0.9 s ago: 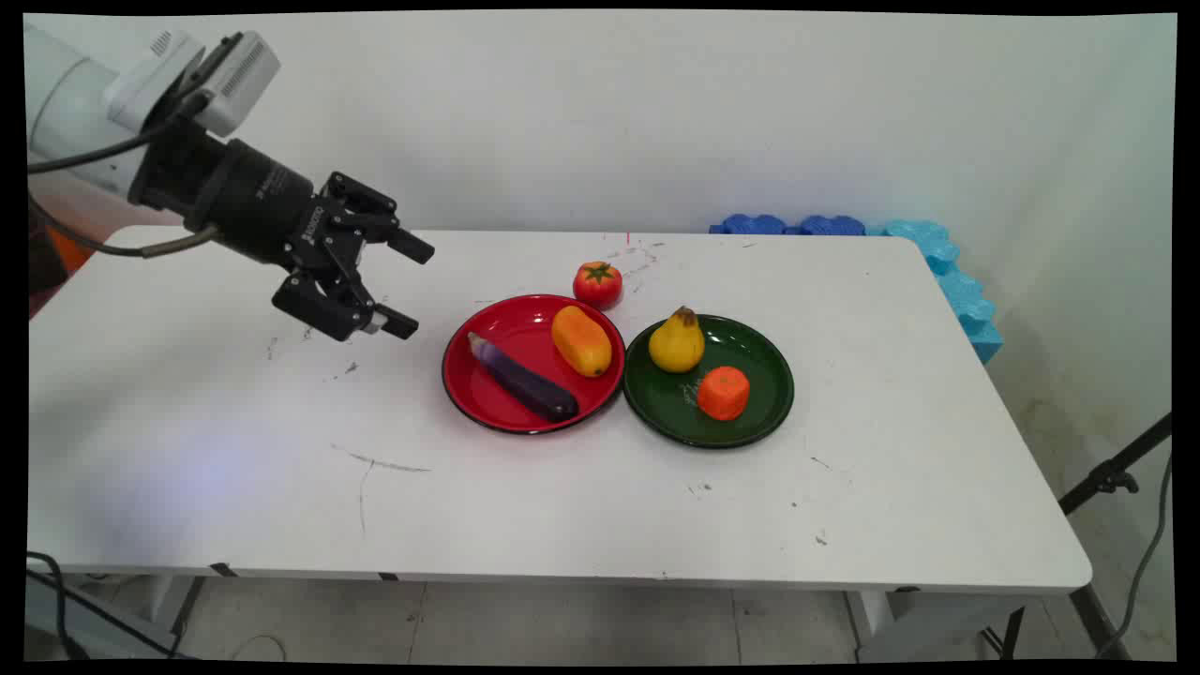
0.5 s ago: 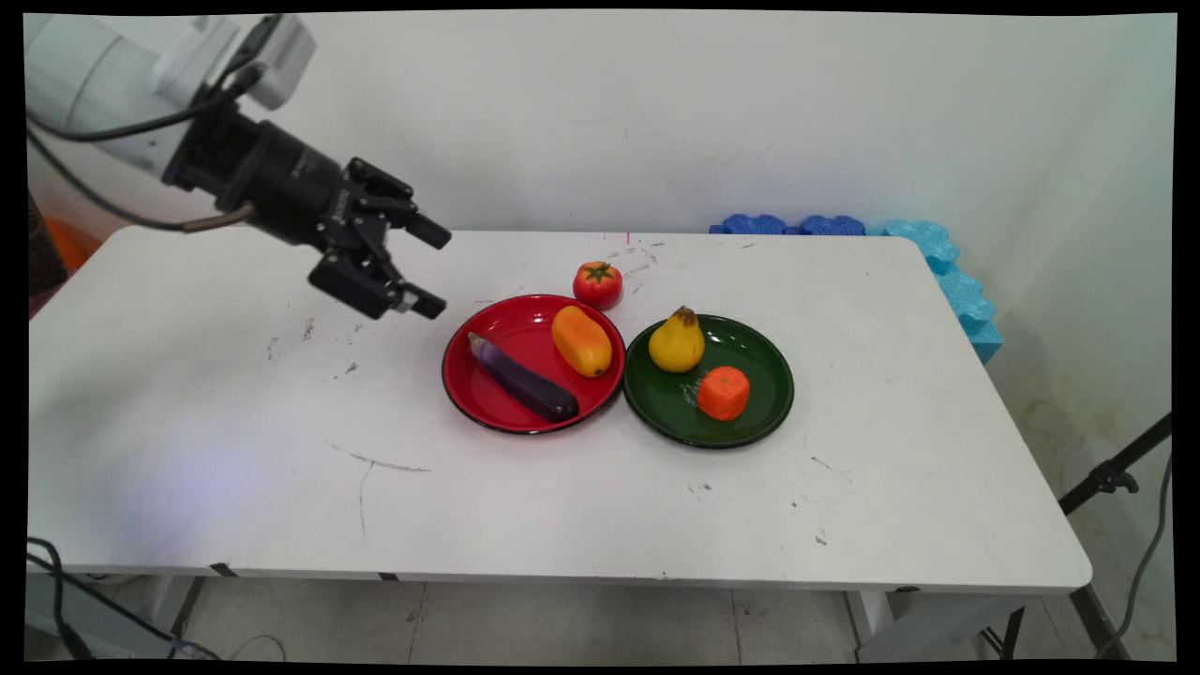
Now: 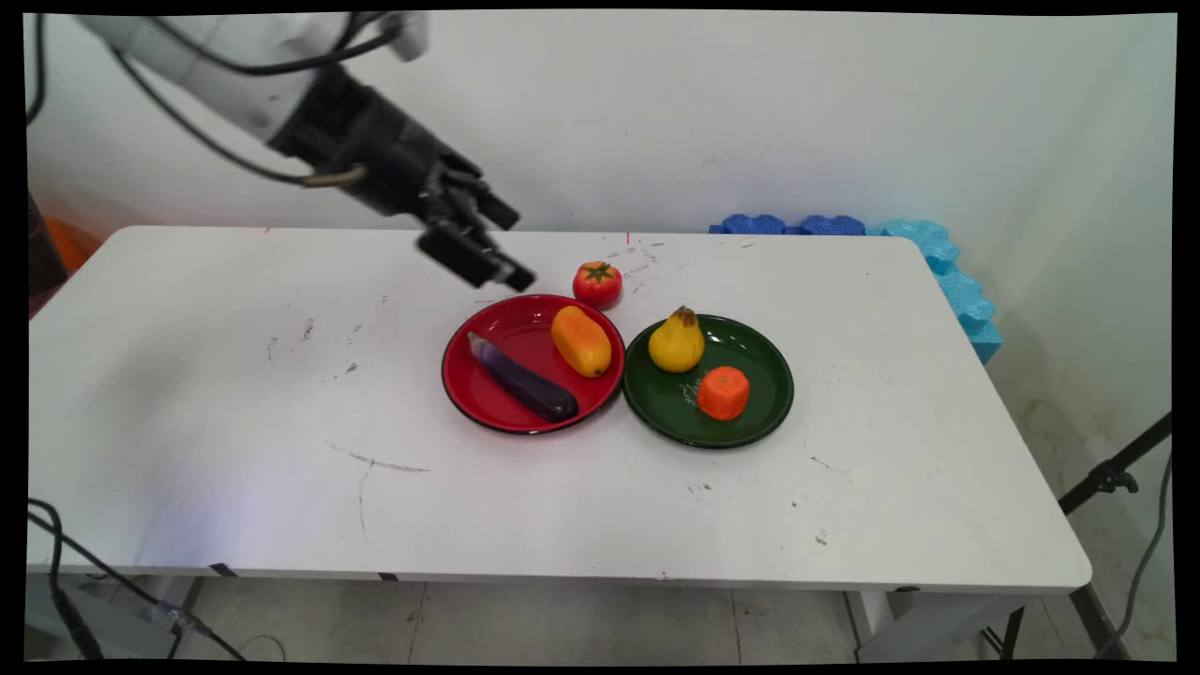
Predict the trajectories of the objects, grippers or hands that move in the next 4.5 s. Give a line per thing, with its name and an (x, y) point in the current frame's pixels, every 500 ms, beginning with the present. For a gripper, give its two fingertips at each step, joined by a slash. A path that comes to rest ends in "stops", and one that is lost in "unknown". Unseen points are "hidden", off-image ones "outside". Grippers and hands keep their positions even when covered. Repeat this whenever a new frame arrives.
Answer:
orange fruit: (724, 392) (724, 392) (724, 392) (724, 392) (727, 389) (731, 385) (734, 381) (686, 389) (630, 399) (603, 434)
black two-finger gripper: (529, 283)/(514, 221) (627, 308)/(603, 248) (684, 340)/(664, 287) (714, 378)/(703, 332) (729, 388)/(719, 346) (741, 390)/(730, 352) (752, 392)/(741, 357) (699, 403)/(694, 367) (636, 416)/(637, 377) (606, 454)/(612, 414)

